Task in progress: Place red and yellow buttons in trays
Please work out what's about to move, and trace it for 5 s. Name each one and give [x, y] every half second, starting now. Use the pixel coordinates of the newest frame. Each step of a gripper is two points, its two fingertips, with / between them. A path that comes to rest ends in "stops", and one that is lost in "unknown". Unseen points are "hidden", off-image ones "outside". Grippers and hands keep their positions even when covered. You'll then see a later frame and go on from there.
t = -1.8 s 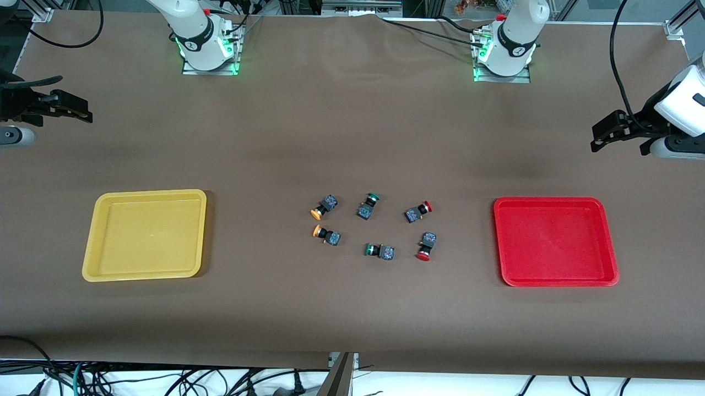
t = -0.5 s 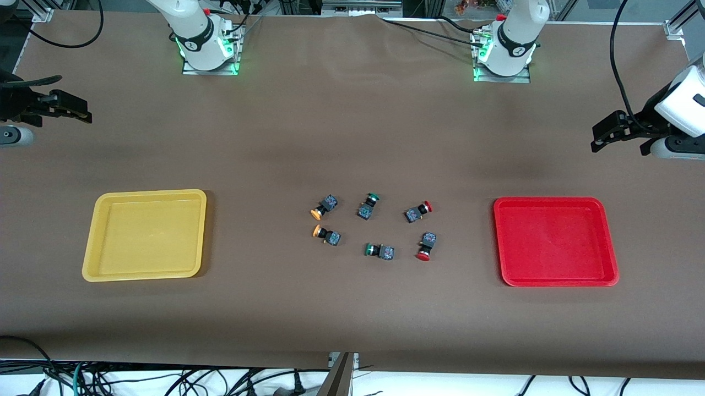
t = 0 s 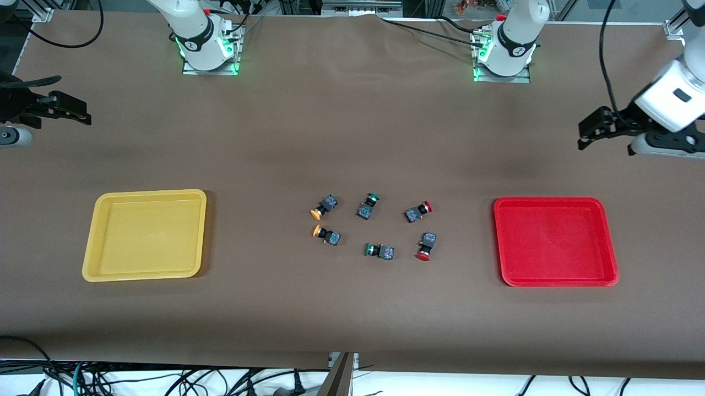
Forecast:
robot's left gripper: [580, 146]/[626, 151] [497, 133]/[542, 137] [445, 132]/[486, 134] [425, 139]/[463, 149] [415, 161]/[447, 176] [405, 178]/[431, 195] [405, 191]/[428, 207] [407, 199]/[430, 215] [409, 204]/[426, 216] [412, 209]/[423, 216] [433, 214]/[446, 221]
robot's right gripper: [42, 125]/[88, 121] [45, 126]/[91, 122] [45, 126]/[91, 122] [49, 132]/[94, 128] [63, 146]/[105, 143] [109, 164]/[149, 169] [203, 178]/[235, 194] [270, 192]/[293, 214] [302, 198]/[320, 221] [318, 194]/[337, 214] [321, 193]/[339, 211]

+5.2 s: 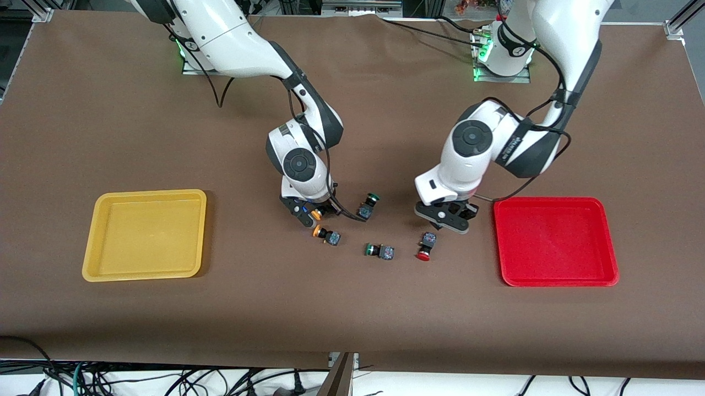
yellow push button: [324, 207] [321, 212] [270, 220] [198, 226] [166, 227] [145, 226] [123, 226] hidden hidden [118, 225] [118, 225]
robot's left gripper: [437, 212]/[451, 218] [499, 226]/[515, 228] [540, 230]/[554, 227] [527, 238]/[539, 235] [524, 240]/[545, 235] [535, 239]/[565, 232] [506, 234]/[540, 231] [438, 224]/[470, 232] [412, 222]/[440, 233] [415, 232]/[442, 242] [419, 237]/[435, 243]
robot's right gripper: [323, 196]/[337, 210] [325, 203]/[333, 211] [278, 207]/[289, 214] [198, 217]/[212, 221] [129, 222]/[143, 224] [121, 228]/[134, 228] [114, 221]/[127, 221] [111, 219]/[130, 219] [122, 232]/[151, 232] [175, 228]/[203, 240] [242, 212]/[259, 237]

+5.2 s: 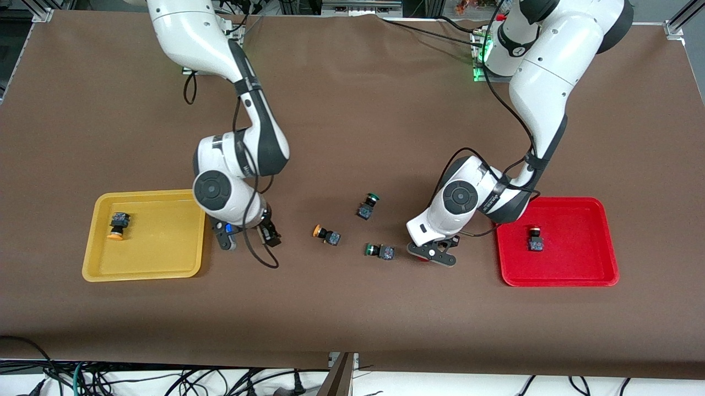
red push button: [426, 246] hidden hidden [579, 245] [574, 242] [567, 238] stops
yellow push button: [326, 234] [326, 234] [326, 234] [326, 234] [327, 235] [327, 235] [318, 235] [278, 229] [217, 224] [153, 222] [154, 224]
robot's left gripper: [421, 239]/[433, 244] [445, 246]/[459, 249] [489, 243]/[504, 244] [564, 242]/[577, 240] [571, 233]/[584, 232] [559, 232]/[571, 231] [559, 236]/[588, 236] [585, 222]/[619, 220] [621, 195]/[661, 193] [610, 172]/[653, 173] [596, 163]/[640, 164]
robot's right gripper: [266, 209]/[277, 237] [306, 210]/[309, 239] [327, 219]/[324, 248] [334, 224]/[329, 252] [334, 225]/[328, 252] [334, 232]/[331, 247] [329, 234]/[330, 247] [284, 223]/[290, 236] [208, 218]/[219, 226] [152, 218]/[166, 222] [149, 221]/[163, 222]

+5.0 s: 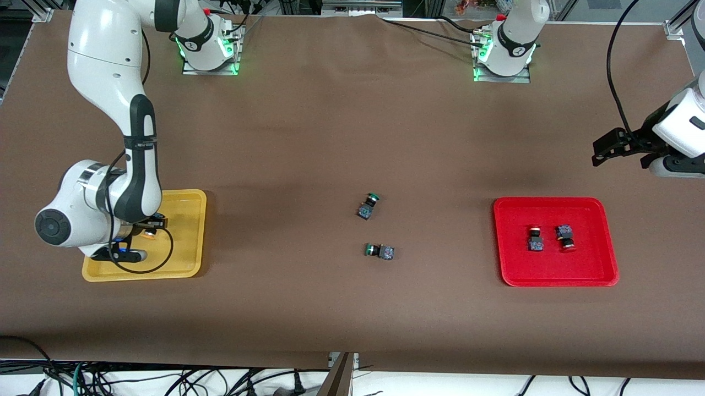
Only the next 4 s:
robot's left gripper: [595, 162]/[640, 164] [594, 157]/[640, 158] [597, 153]/[643, 154] [588, 150]/[631, 152] stops
robot's right gripper: [150, 221]/[163, 222] [161, 221]/[174, 221] [155, 223]/[177, 222] [127, 223]/[158, 222] [97, 207]/[132, 204] [64, 182]/[105, 180] [88, 149]/[132, 149] [69, 117]/[116, 117] [71, 113]/[118, 110]

